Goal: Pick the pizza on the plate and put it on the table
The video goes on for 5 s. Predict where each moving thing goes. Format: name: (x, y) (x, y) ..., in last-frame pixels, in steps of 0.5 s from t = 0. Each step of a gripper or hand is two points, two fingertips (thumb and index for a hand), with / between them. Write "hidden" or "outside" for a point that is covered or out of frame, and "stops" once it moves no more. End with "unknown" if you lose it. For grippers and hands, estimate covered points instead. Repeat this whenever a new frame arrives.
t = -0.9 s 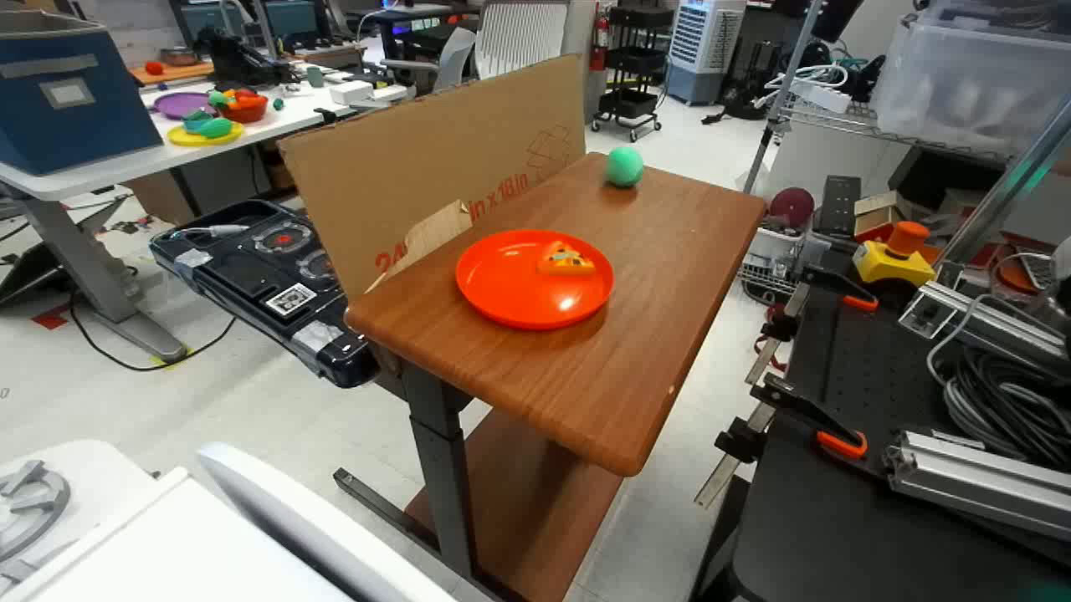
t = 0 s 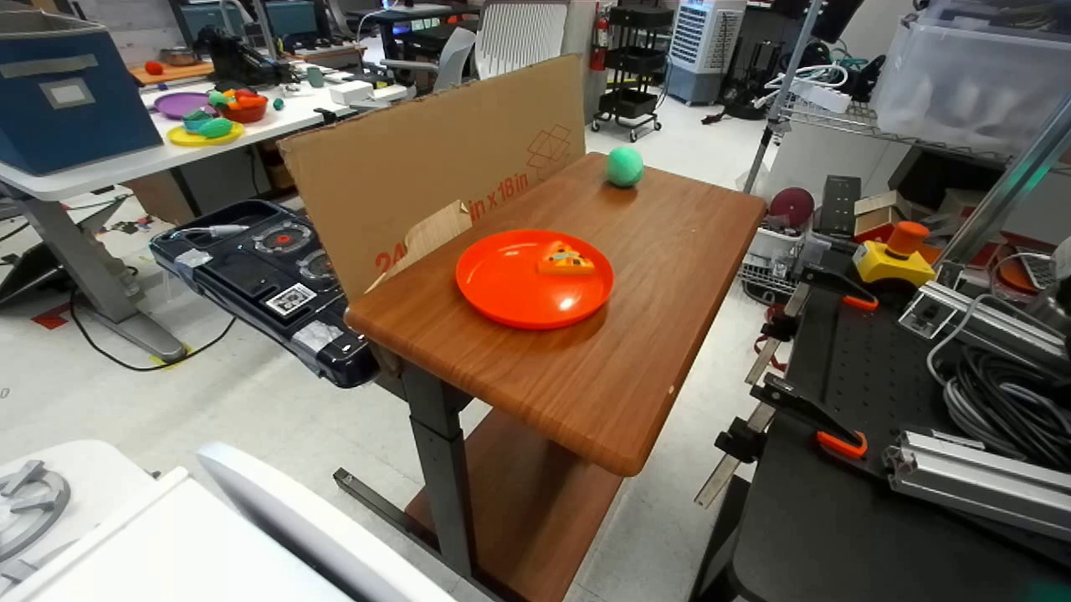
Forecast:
toy pizza slice: (564, 259) (564, 259) (564, 259) (564, 259) (564, 259) (564, 259) (560, 263) (554, 271) (562, 241) (592, 193) (645, 174)
human hand: outside outside (1044, 109)/(1031, 125) (1048, 132)/(1032, 151) (1051, 156)/(1032, 177) (1050, 171)/(1030, 192) (1052, 168)/(1033, 189) (1055, 170)/(1035, 190) outside outside outside
gripper: (824, 36)/(789, 14) (748, 54)/(703, 52) (661, 114)/(607, 123) (617, 175)/(564, 197) (581, 212)/(529, 239) (568, 241)/(516, 270) (566, 249)/(521, 274) (561, 257)/(526, 275) (548, 249)/(511, 264) (594, 179)/(558, 187) (657, 163)/(624, 168)

